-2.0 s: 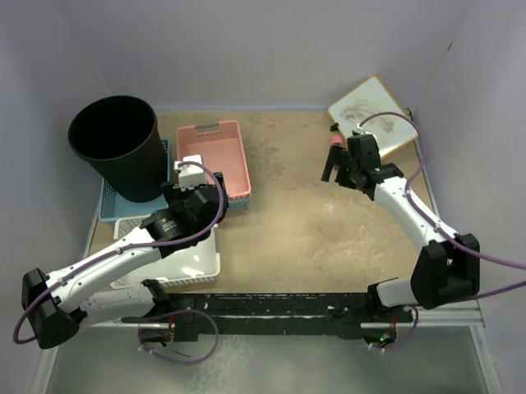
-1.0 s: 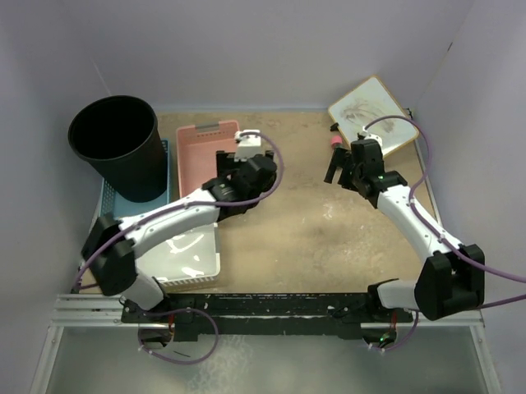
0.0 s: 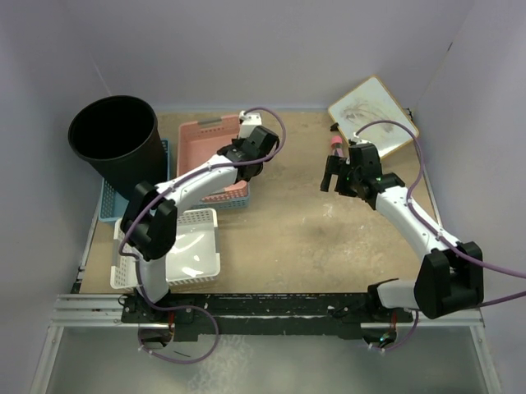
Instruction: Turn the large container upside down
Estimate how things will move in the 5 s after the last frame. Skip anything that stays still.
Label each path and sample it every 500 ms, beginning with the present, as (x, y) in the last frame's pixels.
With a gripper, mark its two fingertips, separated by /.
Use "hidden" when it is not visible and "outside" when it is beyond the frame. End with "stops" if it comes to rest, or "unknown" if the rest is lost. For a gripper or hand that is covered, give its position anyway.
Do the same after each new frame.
pink perforated basket: (213, 158) (230, 128) (303, 139) (344, 178) (352, 202) (353, 215) (352, 223) (352, 227) (356, 233) (401, 236) (404, 238)
blue perforated basket: (215, 170) (231, 168) stops
robot's left gripper: (243, 159)/(244, 159) (248, 123)/(250, 123) (312, 136)/(314, 136) (339, 167)/(339, 166) (336, 191)/(335, 189) (325, 205)/(326, 199) (302, 206)/(321, 200) (273, 192)/(298, 193) (221, 163)/(249, 158) (233, 173)/(258, 172) (247, 175)/(259, 175)
robot's right gripper: (323, 185)/(350, 190) (326, 181)/(353, 187) (388, 165)/(419, 184) (411, 157)/(445, 179) (396, 150)/(430, 167) (364, 166)/(397, 176) (352, 164)/(383, 173) (345, 170)/(375, 179) (297, 199)/(324, 202) (339, 202)/(367, 211) (331, 187)/(359, 196)

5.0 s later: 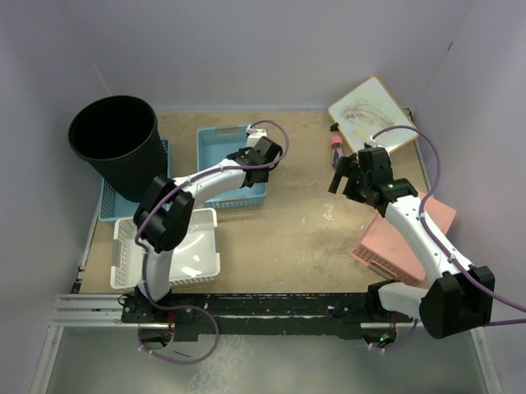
blue perforated basket: (231, 166) (233, 165) (234, 165) (246, 162) (317, 150) (319, 180) (309, 179) (295, 190) (254, 175) (229, 150) (228, 148)
robot's left gripper: (247, 175)/(259, 175) (250, 171)/(270, 172) (259, 167)/(272, 166) (273, 172)/(274, 172) (322, 145)/(323, 145) (307, 169)/(307, 168) (285, 178)/(287, 174) (236, 190)/(252, 186) (199, 164)/(221, 160) (176, 195)/(200, 191) (203, 222)/(226, 219)
robot's right gripper: (331, 187)/(359, 196) (330, 185)/(357, 194) (331, 187)/(359, 195) (336, 187)/(365, 195) (358, 156)/(390, 168) (358, 164)/(389, 176) (344, 170)/(373, 180) (321, 191)/(347, 195) (257, 203)/(278, 204) (233, 170)/(249, 174) (305, 157)/(327, 166)

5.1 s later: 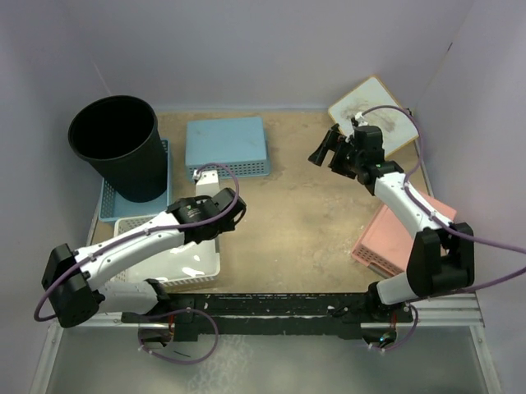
white perforated basket: (166, 249) (186, 247) (247, 222) (336, 195) (311, 199) (306, 216) (297, 221) (297, 221) (298, 212) (302, 188) (304, 181)
robot's left gripper: (202, 224)/(225, 221) (225, 231)/(227, 231) (299, 198)/(301, 197) (330, 164)/(330, 163) (290, 170)/(290, 168) (247, 214)/(260, 205) (211, 224)/(231, 220) (193, 212)/(218, 207) (175, 205)/(201, 199) (176, 206)/(203, 200) (182, 204)/(208, 199)
robot's right gripper: (309, 159)/(332, 167) (315, 166)/(340, 174) (348, 150)/(378, 161) (364, 135)/(395, 149) (350, 140)/(380, 151) (336, 149)/(364, 157) (314, 176)/(341, 179) (276, 230)/(302, 217) (261, 271)/(283, 252) (243, 212)/(269, 204) (239, 191)/(265, 182)

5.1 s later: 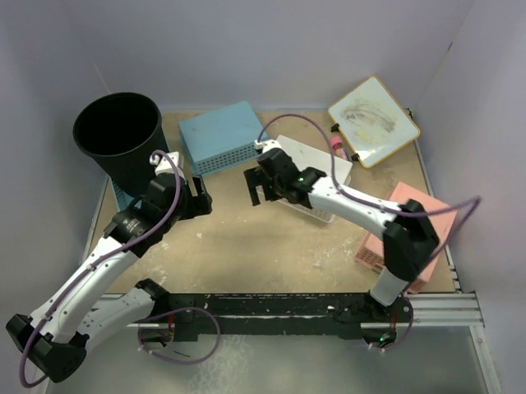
large black bucket: (128, 144) (128, 144) (128, 144) (128, 144) (128, 144) (128, 146) (128, 149) (124, 148) (110, 137) (106, 120) (175, 148)
white perforated basket: (304, 179) (305, 174) (309, 168) stops
robot's left gripper: (184, 203)/(210, 198) (186, 202)/(212, 198) (172, 199)/(198, 194) (130, 130)/(169, 116) (126, 120)/(160, 113) (161, 122)/(164, 121) (155, 119)/(162, 118) (159, 126)/(161, 126) (141, 107)/(143, 107) (115, 87)/(118, 86) (182, 128)/(183, 127)
robot's right gripper: (254, 195)/(281, 186) (261, 207)/(287, 198) (243, 153)/(269, 149) (248, 152)/(274, 148) (250, 160)/(275, 156) (251, 163)/(277, 158) (251, 166)/(277, 161) (253, 172)/(279, 167) (251, 169)/(276, 165) (255, 166)/(281, 162) (319, 146)/(343, 153)

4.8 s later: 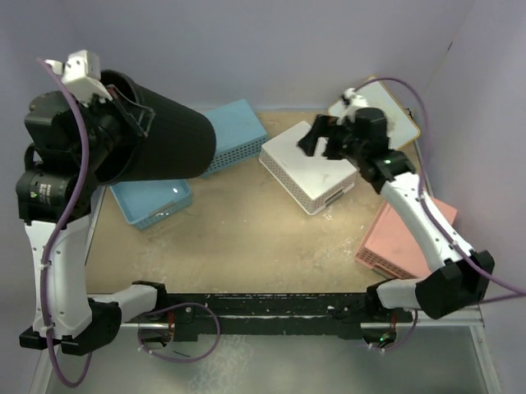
large black bucket: (144, 134) (241, 177) (273, 219) (276, 223) (268, 226) (259, 228) (251, 226) (247, 225) (249, 221) (250, 215) (248, 210)
robot's left gripper: (152, 109)/(154, 109) (222, 151)/(223, 150) (254, 192)/(254, 191) (242, 190)/(251, 188) (229, 190)/(243, 191) (210, 190)/(227, 193) (214, 191)/(218, 192) (210, 188)/(214, 189) (212, 185)/(216, 186) (214, 179)/(218, 179) (214, 171)/(217, 171)
robot's right gripper: (298, 144)/(324, 145) (322, 150)/(345, 158) (330, 172)/(356, 182) (329, 198)/(355, 208) (313, 221)/(333, 233) (304, 224)/(318, 238) (307, 225)/(312, 230) (304, 225)/(304, 225) (297, 214)/(301, 216) (298, 231)/(306, 235) (290, 218)/(294, 219)

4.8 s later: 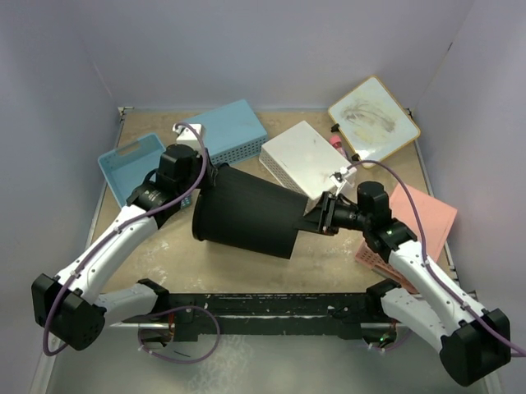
large black bucket: (247, 211) (248, 208) (252, 264) (237, 244) (237, 244) (275, 241) (303, 239) stops
robot's left gripper: (215, 174)/(219, 174) (215, 168)/(219, 168) (234, 207)/(235, 207) (221, 171)/(225, 170) (172, 222)/(186, 219) (222, 244)/(231, 239) (240, 184)/(251, 181) (174, 166)/(188, 162) (164, 172)/(175, 168) (164, 168)/(176, 162) (166, 168)/(182, 161)
robot's right gripper: (293, 225)/(297, 226) (284, 192)/(286, 192) (263, 188)/(265, 186) (265, 179)/(280, 169) (289, 189)/(315, 177) (303, 175)/(334, 171) (314, 157)/(348, 153) (302, 163)/(334, 157) (301, 166)/(332, 158) (297, 167)/(328, 159) (295, 169)/(324, 161)

